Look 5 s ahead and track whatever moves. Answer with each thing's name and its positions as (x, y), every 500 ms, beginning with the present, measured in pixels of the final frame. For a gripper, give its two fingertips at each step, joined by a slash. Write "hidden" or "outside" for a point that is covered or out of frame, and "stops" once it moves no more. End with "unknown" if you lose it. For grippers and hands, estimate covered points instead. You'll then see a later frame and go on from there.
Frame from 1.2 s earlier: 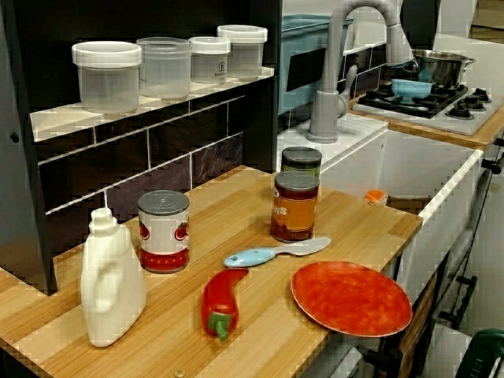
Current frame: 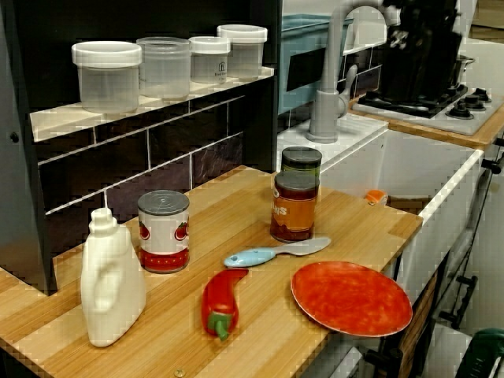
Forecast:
orange beans can: (295, 206) (295, 206) (295, 206) (295, 206) (295, 206) (294, 206) (294, 206) (281, 205) (261, 202) (244, 201) (227, 200)
black robot gripper: (409, 101)/(432, 93) (358, 159)/(382, 152) (335, 198)/(359, 190) (355, 206)/(378, 196) (375, 214)/(396, 202) (352, 224)/(373, 212) (330, 234)/(351, 221) (305, 233)/(327, 218) (280, 225)/(302, 207) (262, 225)/(284, 205) (243, 224)/(266, 204)

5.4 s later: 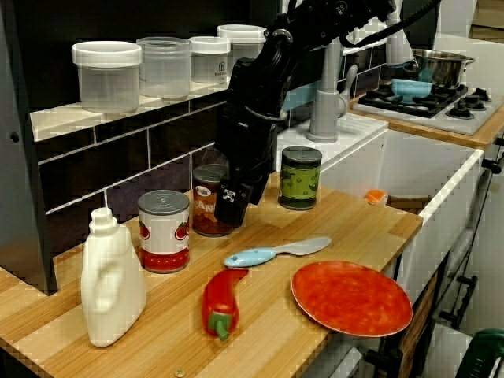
orange beans can: (213, 200) (208, 201) (203, 202) stops
green-labelled can: (299, 178) (299, 178) (299, 178) (299, 178) (299, 178) (299, 178) (301, 177) (306, 174) (343, 164) hidden hidden
black robot gripper: (228, 224)/(252, 202) (231, 218)/(255, 198) (233, 213)/(258, 193) (234, 210)/(260, 191) (235, 209)/(261, 191) (236, 195)/(264, 179) (243, 188)/(271, 175) (257, 194)/(283, 182) (304, 187)/(328, 173) (328, 183)/(353, 169) (343, 181)/(368, 166)

